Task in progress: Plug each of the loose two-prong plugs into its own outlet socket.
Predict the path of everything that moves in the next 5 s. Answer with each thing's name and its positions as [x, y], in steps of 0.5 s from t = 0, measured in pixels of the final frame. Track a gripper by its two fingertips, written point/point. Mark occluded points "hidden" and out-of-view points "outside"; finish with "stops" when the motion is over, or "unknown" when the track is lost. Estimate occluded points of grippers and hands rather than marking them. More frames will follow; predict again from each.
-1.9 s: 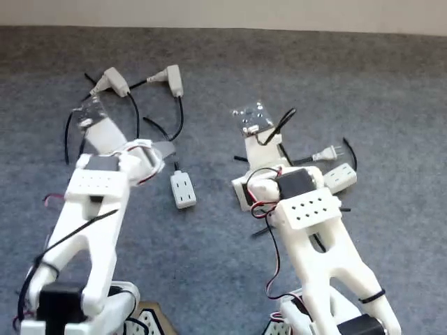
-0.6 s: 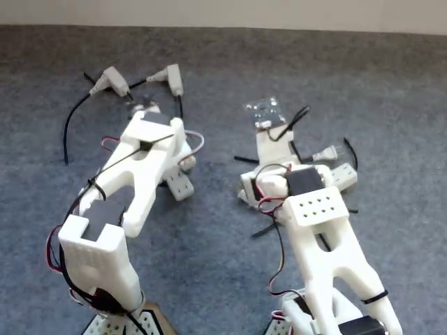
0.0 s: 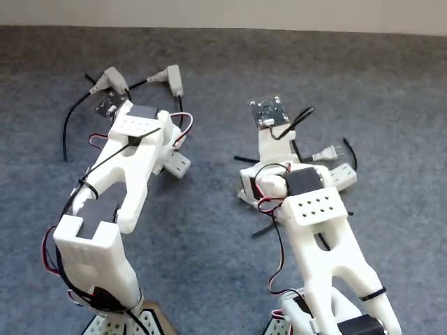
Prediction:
white outlet socket with black cord: [165, 153] [168, 154] [168, 155] [168, 155] [167, 157] [168, 157] [170, 156] [173, 155] [177, 153] [180, 151] [180, 151]
white two-prong plug with black cord: [298, 186] [298, 186] [298, 186] [298, 186] [298, 186] [298, 186] [298, 186] [296, 187] [294, 188] [292, 188] [262, 188]
left gripper: [172, 155]/[156, 165] [177, 152]/[156, 165] [207, 147]/[157, 154] [188, 176]/[158, 149] [179, 180]/[161, 144] [172, 178]/[162, 144] [166, 177]/[164, 144] [167, 163]/[154, 136] [168, 150]/[144, 129] [170, 136]/[134, 121] [153, 147]/[111, 142]
right gripper: [270, 173]/[279, 171] [270, 173]/[279, 171] [270, 173]/[279, 171] [270, 173]/[279, 171] [270, 173]/[279, 171] [270, 173]/[279, 171] [270, 173]/[279, 171] [268, 173]/[278, 171] [266, 173]/[276, 171] [264, 173]/[274, 171] [231, 165]/[241, 164]

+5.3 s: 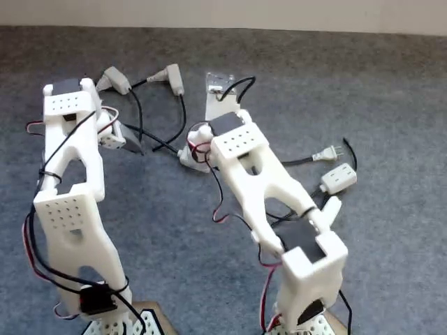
white outlet socket with black cord: [180, 151] [181, 144] [180, 145] [181, 145] [183, 145] [185, 145] [189, 142] [189, 142] [185, 146] [181, 148] [178, 150]
white two-prong plug with black cord: [244, 188] hidden [237, 161] [239, 161] [237, 162] [237, 160] [242, 160] [240, 160] [233, 159] [229, 156] [224, 152]
left gripper: [143, 154]/[96, 154] [142, 154]/[95, 154] [142, 154]/[95, 154] [142, 154]/[95, 154] [142, 154]/[95, 154] [143, 158]/[96, 157] [143, 158]/[96, 157] [145, 159]/[99, 158] [149, 160]/[103, 160] stops
right gripper: [212, 160]/[221, 160] [216, 146]/[226, 146] [214, 149]/[223, 149] [215, 148]/[225, 148] [217, 147]/[226, 147] [214, 147]/[224, 147] [219, 148]/[229, 147] [218, 149]/[228, 147] [210, 150]/[220, 148] [203, 151]/[213, 148] [196, 151]/[205, 146]

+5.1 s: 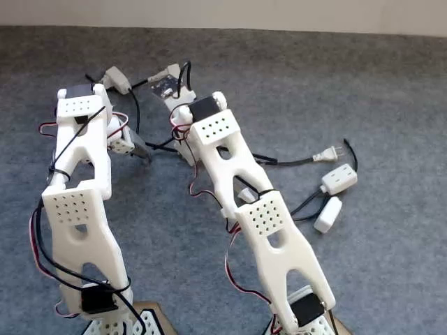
white outlet socket with black cord: [177, 150] [177, 150] [177, 149] [171, 142] [159, 127] [143, 103] stops
white two-prong plug with black cord: [223, 151] [214, 162] [204, 173] [198, 168] [194, 148] [193, 120] stops
joined white socket and plug with black cords: [166, 87] [166, 87] [166, 87] [167, 86] [166, 84] [164, 77] stops
right gripper: [195, 151]/[204, 146] [194, 151]/[203, 146] [193, 151]/[202, 145] [187, 144]/[196, 139] [177, 130]/[186, 125] [163, 97]/[175, 92] [146, 66]/[171, 57] [258, 38]/[291, 37] [367, 65]/[398, 72] [342, 147]/[368, 154] [331, 171]/[358, 178]

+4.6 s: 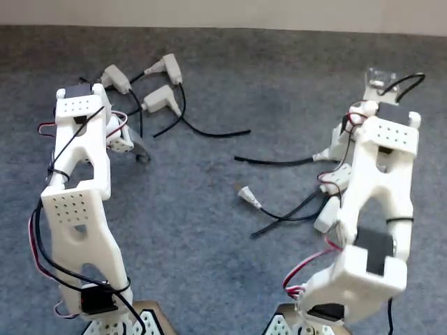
white outlet socket with black cord: [324, 190] [324, 190] [323, 191] [324, 192] [325, 193] [319, 191] [326, 193] [306, 178] [281, 135] [268, 103] [222, 165]
white two-prong plug with black cord: [267, 208] [267, 208] [267, 208] [267, 208] [267, 209] [267, 209] [269, 209] [264, 206] [242, 230] [249, 232] [249, 232]
white outlet socket with black cord: [335, 200] [336, 202] [338, 204] [338, 205] [338, 206] [341, 205] [342, 208] [339, 208] stops
left gripper: [150, 161]/[103, 160] [150, 161]/[103, 160] [150, 161]/[103, 160] [150, 161]/[103, 160] [150, 161]/[103, 160] [150, 161]/[103, 160] [151, 159]/[104, 160] [152, 159]/[105, 160] [152, 159]/[105, 160] [152, 159]/[105, 160] [142, 151]/[96, 156]
right gripper: [337, 156]/[363, 163] [330, 174]/[356, 182] [328, 187]/[351, 194] [328, 181]/[348, 190] [328, 176]/[345, 185] [317, 176]/[333, 184] [325, 178]/[342, 186] [301, 160]/[318, 166] [279, 107]/[297, 110] [270, 74]/[290, 78] [217, 145]/[235, 143]

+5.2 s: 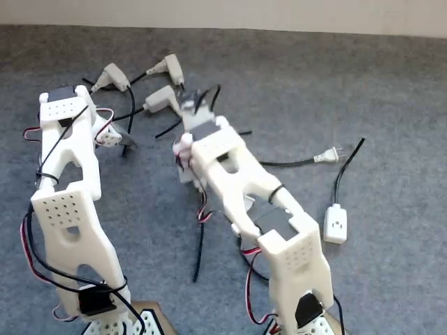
white two-prong plug with black cord: [249, 232] [249, 232] [247, 231] [246, 231] [248, 232] [249, 232] [249, 232] [253, 232] [260, 230] stops
right gripper: [196, 173]/[213, 170] [192, 173]/[209, 167] [199, 174]/[220, 166] [211, 180]/[236, 172] [226, 193]/[250, 186] [236, 202]/[258, 196] [239, 207]/[258, 203] [244, 211]/[258, 209] [251, 211]/[261, 209] [252, 210]/[262, 208] [254, 208]/[264, 206]

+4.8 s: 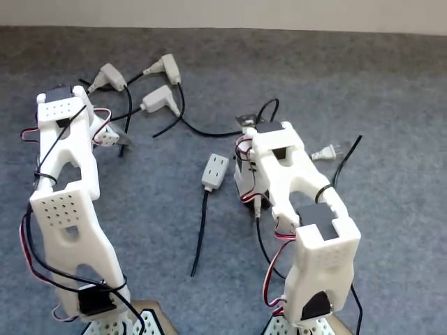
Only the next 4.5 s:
white two-prong plug with black cord: [261, 229] [265, 227] [267, 164] [227, 129] [231, 162] [235, 194] [228, 183] [235, 174] stops
left gripper: [133, 145]/[90, 154] [133, 145]/[90, 154] [134, 146]/[90, 154] [135, 146]/[91, 154] [136, 138]/[93, 147] [137, 130]/[95, 140] [168, 79]/[119, 98] [212, 91]/[148, 100] [225, 124]/[172, 128] [228, 147]/[180, 138]
right gripper: [253, 209]/[263, 207] [256, 207]/[265, 205] [260, 138]/[270, 137] [212, 102]/[222, 97] [212, 141]/[223, 133] [212, 180]/[223, 169] [205, 175]/[217, 164] [213, 166]/[224, 157] stops

